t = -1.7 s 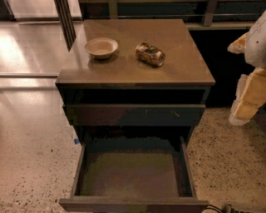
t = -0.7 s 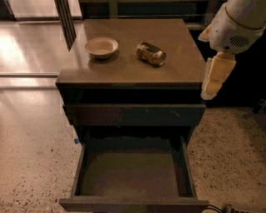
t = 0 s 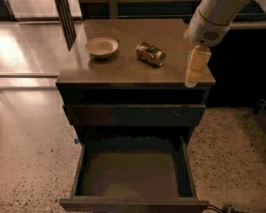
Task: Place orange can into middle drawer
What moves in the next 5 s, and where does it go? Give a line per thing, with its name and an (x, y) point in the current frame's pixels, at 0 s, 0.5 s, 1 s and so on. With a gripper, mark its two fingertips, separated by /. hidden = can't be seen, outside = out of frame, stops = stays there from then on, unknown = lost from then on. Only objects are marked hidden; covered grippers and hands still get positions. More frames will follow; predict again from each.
robot gripper: (190, 85)/(185, 37) (185, 76)/(183, 33) (178, 73)/(178, 36) (171, 72)/(173, 39) (168, 71)/(170, 38) (161, 72)/(163, 41) (154, 72)/(156, 43) (152, 70)/(154, 46) (152, 68)/(154, 48) (154, 66)/(154, 48) (158, 63)/(156, 45)

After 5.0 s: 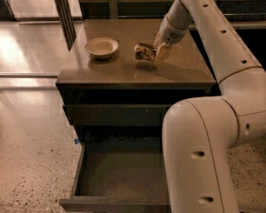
orange can: (149, 53) (155, 50) (162, 47) (158, 61) (155, 75) (152, 92) (146, 120) (141, 143) (137, 152) (133, 165) (133, 168)
robot gripper: (158, 63)/(156, 45) (165, 63)/(164, 41) (173, 64)/(172, 38) (169, 77)/(169, 51) (165, 91)/(165, 64) (162, 109)/(161, 81) (156, 138)/(155, 110) (151, 160)/(150, 134) (146, 168)/(146, 143) (140, 179)/(142, 155) (140, 182)/(142, 158)

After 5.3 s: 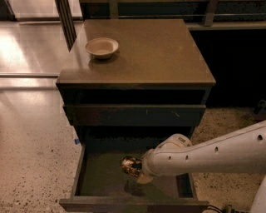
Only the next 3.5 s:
orange can: (134, 168) (135, 168) (135, 172) (134, 175) (134, 173) (133, 171) (133, 171) (135, 168)
robot gripper: (140, 181)/(143, 159) (140, 182)/(143, 160) (139, 186)/(143, 164) (138, 189)/(143, 168) (138, 186)/(143, 166) (138, 183)/(143, 165) (138, 183)/(143, 165) (138, 183)/(145, 161)

